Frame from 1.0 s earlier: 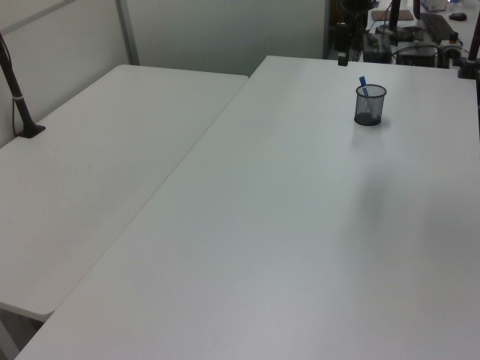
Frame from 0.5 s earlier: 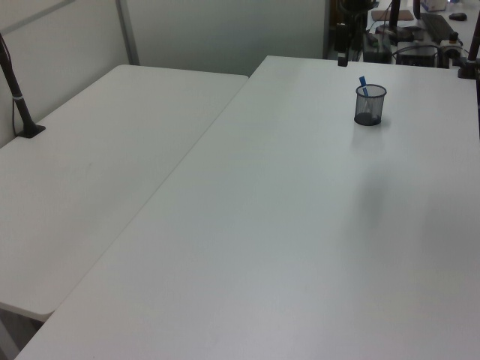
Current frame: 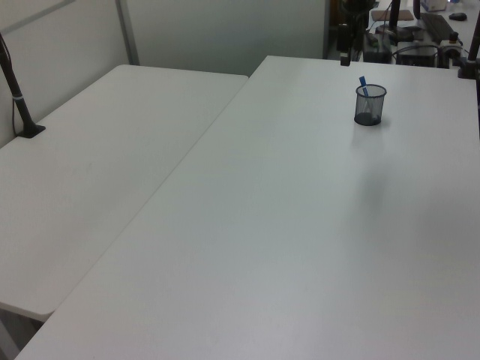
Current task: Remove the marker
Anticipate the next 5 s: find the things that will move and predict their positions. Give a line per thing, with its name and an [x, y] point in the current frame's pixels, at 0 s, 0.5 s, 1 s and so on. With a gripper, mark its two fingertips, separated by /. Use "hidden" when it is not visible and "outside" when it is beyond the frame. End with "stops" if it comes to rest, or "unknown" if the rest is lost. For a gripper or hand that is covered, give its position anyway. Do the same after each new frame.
blue and white marker: [368, 97] [368, 97] [368, 97] [368, 97] [368, 98] [370, 96] [367, 83] [370, 70] [366, 95] [363, 135] [348, 153]
gripper: [358, 50]/[346, 65] [366, 45]/[351, 58] [373, 57]/[358, 69] [371, 75]/[362, 82] [366, 80]/[359, 85] [364, 82]/[361, 84] [359, 68]/[356, 70] [362, 42]/[360, 44] [348, 80]/[347, 83] [346, 122]/[346, 125] [335, 125]/[328, 137]

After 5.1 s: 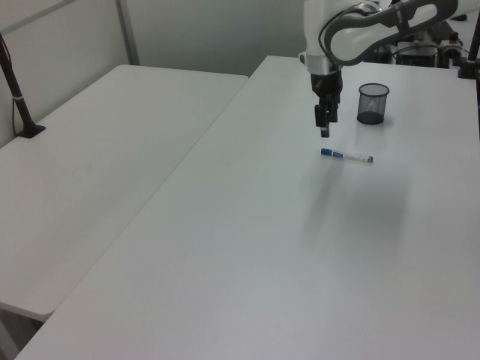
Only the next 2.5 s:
gripper: [333, 123]/[326, 137] [338, 85]/[329, 103] [356, 50]/[345, 66] [362, 48]/[351, 64] stops

